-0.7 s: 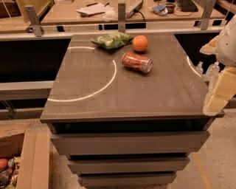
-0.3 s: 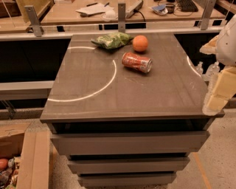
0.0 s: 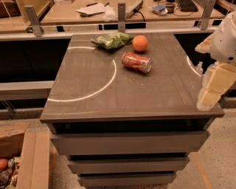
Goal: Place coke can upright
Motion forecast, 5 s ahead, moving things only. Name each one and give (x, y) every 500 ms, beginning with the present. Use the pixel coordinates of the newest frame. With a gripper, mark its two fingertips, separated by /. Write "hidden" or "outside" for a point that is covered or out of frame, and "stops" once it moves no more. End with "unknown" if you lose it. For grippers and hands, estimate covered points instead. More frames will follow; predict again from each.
red coke can: (137, 63) (137, 63) (137, 63) (137, 63) (137, 63) (137, 63) (137, 63) (137, 63) (139, 61) (140, 57) (133, 51)
robot gripper: (202, 107)/(196, 49) (182, 92)/(187, 43) (162, 81)/(173, 39) (143, 72)/(157, 36) (128, 68)/(142, 36) (122, 67)/(135, 37) (121, 67)/(133, 39) (123, 68)/(135, 42) (127, 67)/(136, 46) (128, 62)/(134, 47) (121, 54)/(128, 38)

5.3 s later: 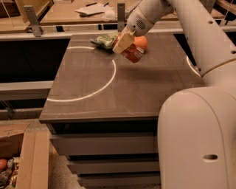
red coke can: (128, 48) (130, 46) (137, 49) (137, 55) (137, 59) (137, 61) (138, 63) (138, 65) (142, 66) stops
robot gripper: (116, 51)/(122, 34) (118, 47)/(124, 30) (125, 48)/(130, 32) (127, 53)/(131, 37) (128, 57)/(133, 41) (129, 59)/(133, 44) (131, 61)/(135, 47) (130, 65)/(135, 49) (136, 73)/(135, 48) (151, 75)/(148, 44) (163, 75)/(160, 42)

